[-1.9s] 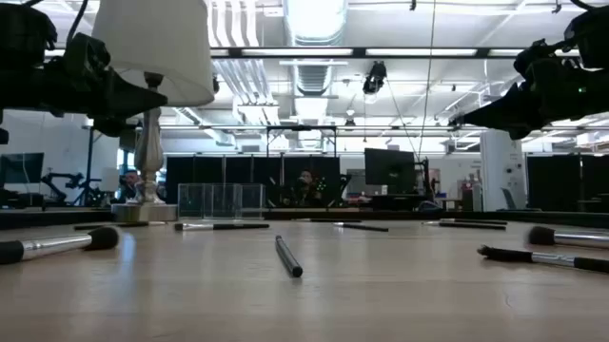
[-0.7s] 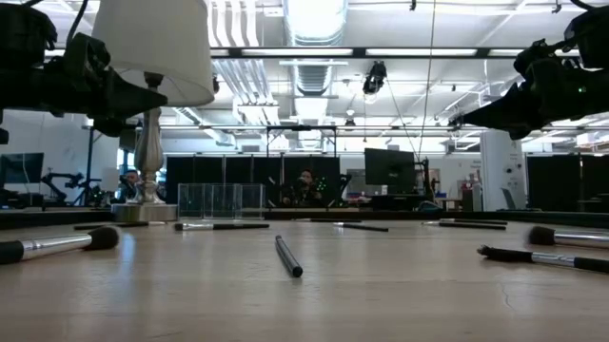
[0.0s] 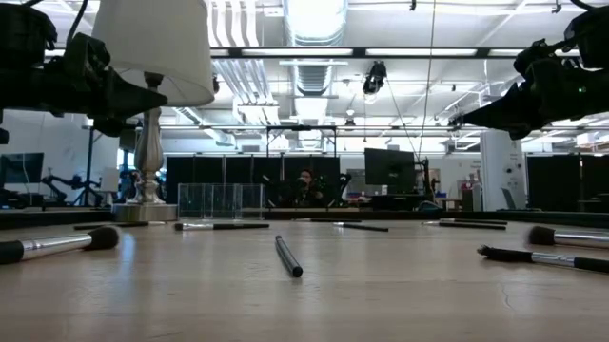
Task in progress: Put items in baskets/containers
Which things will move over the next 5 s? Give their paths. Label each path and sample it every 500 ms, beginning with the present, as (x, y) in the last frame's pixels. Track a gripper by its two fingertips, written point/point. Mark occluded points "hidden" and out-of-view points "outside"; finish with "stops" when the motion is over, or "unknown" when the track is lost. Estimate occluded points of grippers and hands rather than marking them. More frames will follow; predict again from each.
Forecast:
robot's left gripper: (165, 112)/(165, 112) (165, 112)/(165, 112) (165, 112)/(165, 112) (165, 111)/(165, 111) (166, 109)/(166, 109) (167, 109)/(167, 109) (167, 112)/(167, 112) (164, 78)/(164, 78) (161, 73)/(161, 73) (122, 47)/(122, 47) (127, 62)/(127, 62)
robot's right gripper: (464, 121)/(464, 121) (464, 121)/(464, 121) (463, 120)/(463, 120) (462, 70)/(462, 70) (463, 65)/(463, 65) (455, 82)/(455, 82) (428, 132)/(428, 132) (401, 152)/(401, 152) (400, 159)/(400, 159) (407, 166)/(407, 166) (413, 170)/(414, 171)

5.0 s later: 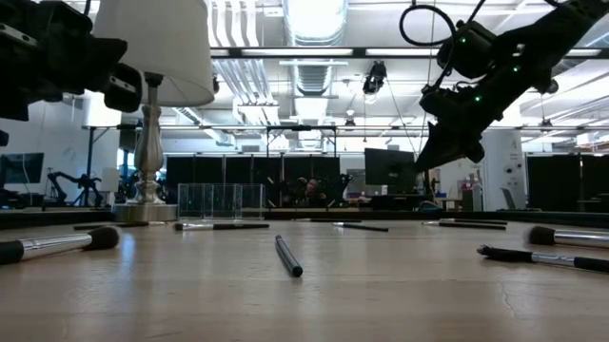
thin black makeup brush: (464, 225) (464, 225) (464, 225) (464, 225) (464, 225) (456, 217) (433, 197) (383, 159) (332, 122) (288, 85) (279, 71)
robot's left gripper: (127, 62)/(127, 62) (132, 72)/(132, 72) (155, 89)/(155, 89) (155, 88)/(155, 88) (155, 91)/(155, 91) (154, 102)/(154, 102) (170, 86)/(170, 86) (190, 102)/(189, 100) (245, 87)/(242, 75) (279, 84)/(277, 73) (277, 46)/(272, 31)
robot's right gripper: (413, 170)/(414, 171) (410, 158)/(411, 159) (428, 180)/(429, 180) (431, 211)/(434, 212) (424, 229)/(428, 229) (419, 207)/(419, 207) (403, 169)/(403, 169) (383, 112)/(383, 112) (331, 70)/(331, 70) (289, 34)/(289, 34) (284, 18)/(284, 19)

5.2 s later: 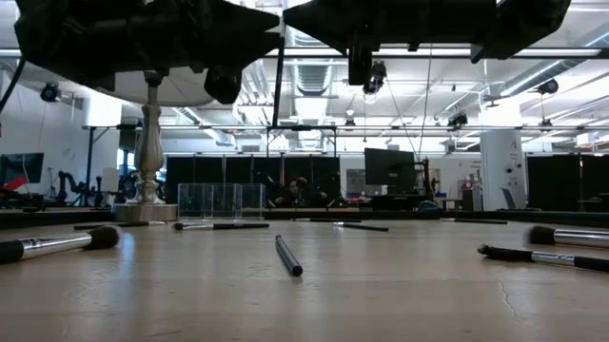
thin black makeup brush: (279, 70) (279, 68) (270, 92) (273, 132) (278, 148) (263, 151) (261, 155) (260, 159) (266, 165) (272, 172) (277, 176)
clear acrylic organizer: (222, 201) (222, 201) (222, 201) (222, 201) (222, 201) (222, 201) (222, 201) (222, 201) (226, 201) (229, 201) (234, 201)
robot's left gripper: (282, 37)/(277, 22) (293, 31)/(291, 27) (282, 66)/(282, 65) (287, 107)/(288, 107) (286, 126)/(287, 126) (261, 133)/(262, 133) (263, 132)/(263, 132) (263, 133)/(263, 133) (267, 139)/(268, 139) (278, 138)/(279, 138) (284, 143)/(284, 143)
robot's right gripper: (284, 17)/(284, 17) (284, 12)/(284, 12) (292, 38)/(294, 44) (333, 83)/(333, 83) (360, 63)/(360, 63) (360, 68)/(360, 68) (359, 65)/(359, 65) (359, 62)/(359, 62) (359, 61)/(359, 61) stops

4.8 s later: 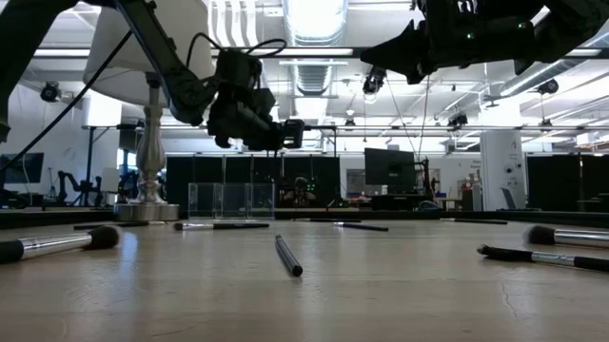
thin black makeup brush: (275, 176) (280, 177) (283, 181) (282, 189) stops
clear acrylic organizer: (231, 201) (239, 201) stops
robot's left gripper: (279, 145)/(280, 145) (289, 140)/(290, 140) (285, 154)/(286, 154) (283, 161)/(285, 161) (280, 165)/(284, 166) (272, 132)/(272, 132) (190, 150)/(190, 150) (166, 189)/(166, 189) (152, 202)/(156, 203) (150, 210)/(155, 211) (151, 230)/(155, 233)
robot's right gripper: (359, 58)/(359, 58) (359, 54)/(359, 54) (359, 54)/(359, 54) (360, 53)/(360, 53) (361, 48)/(361, 48) (364, 66)/(363, 66) (379, 89)/(379, 89) (360, 117)/(360, 117) (359, 115)/(359, 116) stops

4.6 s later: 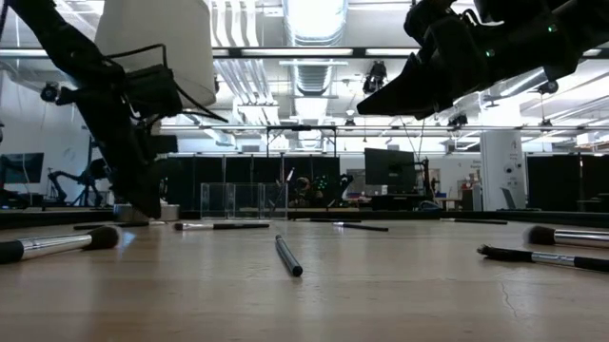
long black makeup brush: (120, 225) (124, 222) (129, 220) (141, 220) (164, 232) (113, 239) (103, 240) (103, 240) (99, 240) (151, 178) (223, 100)
black and silver blending brush: (222, 226) (222, 226) (222, 226) (223, 226) (228, 224) (235, 222) stops
robot's left gripper: (153, 213)/(159, 215) (149, 234)/(152, 235) (160, 223)/(160, 223) (191, 190)/(191, 190) (211, 175)/(211, 175) (184, 197)/(181, 195) (186, 228)/(180, 231) (175, 237)/(167, 241) (176, 250)/(175, 250) (222, 143)/(222, 143) (252, 53)/(252, 53)
robot's right gripper: (357, 111)/(357, 111) (357, 111)/(357, 111) (357, 111)/(357, 111) (357, 112)/(357, 112) (357, 122)/(357, 122) (350, 120)/(350, 120) (350, 120)/(350, 120) (350, 119)/(350, 119) (350, 120)/(350, 120) (351, 120)/(351, 120) (308, 94)/(308, 94)

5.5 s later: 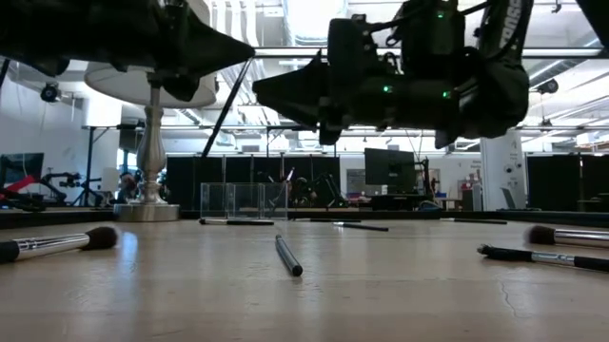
long black makeup brush: (231, 98) (232, 99) (236, 87) (240, 75) (245, 63) (244, 62) (244, 66) (251, 87) (255, 128) (251, 156) (253, 164)
robot's left gripper: (252, 52)/(252, 52) (254, 50)/(254, 50) (250, 48)/(250, 48) (230, 92)/(228, 84) (246, 78)/(243, 70) (255, 63)/(255, 61) (257, 62)/(256, 57) (266, 83)/(266, 82) (262, 133)/(263, 133) (254, 137)/(255, 137) (257, 150)/(258, 150)
robot's right gripper: (252, 88)/(255, 98) (227, 79)/(230, 85) (231, 92)/(231, 92) (257, 39)/(257, 39) (235, 30)/(235, 30) (234, 34)/(234, 34) (234, 37)/(234, 38) (252, 28)/(256, 37) (325, 45)/(325, 46) (338, 52)/(338, 52) (337, 49)/(337, 49)

